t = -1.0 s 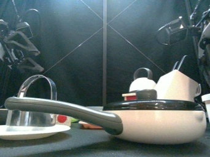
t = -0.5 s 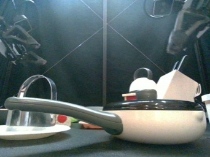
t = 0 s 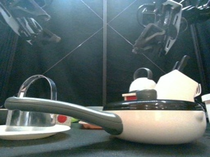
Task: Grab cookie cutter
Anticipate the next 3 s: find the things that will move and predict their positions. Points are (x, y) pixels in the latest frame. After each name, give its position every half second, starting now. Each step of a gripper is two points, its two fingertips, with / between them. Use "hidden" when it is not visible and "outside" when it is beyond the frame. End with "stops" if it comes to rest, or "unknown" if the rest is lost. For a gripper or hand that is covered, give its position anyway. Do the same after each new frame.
left gripper: (49, 18)/(60, 40) (52, 22)/(61, 44) (35, 58)/(51, 69) (30, 81)/(50, 86) (29, 92)/(48, 93) (36, 91)/(46, 91) (41, 91)/(45, 89)
right gripper: (134, 50)/(136, 52) (139, 47)/(142, 49) (139, 47)/(141, 49) (139, 46)/(142, 49) (140, 47)/(142, 49) (141, 48)/(143, 50) (141, 49)/(143, 51)

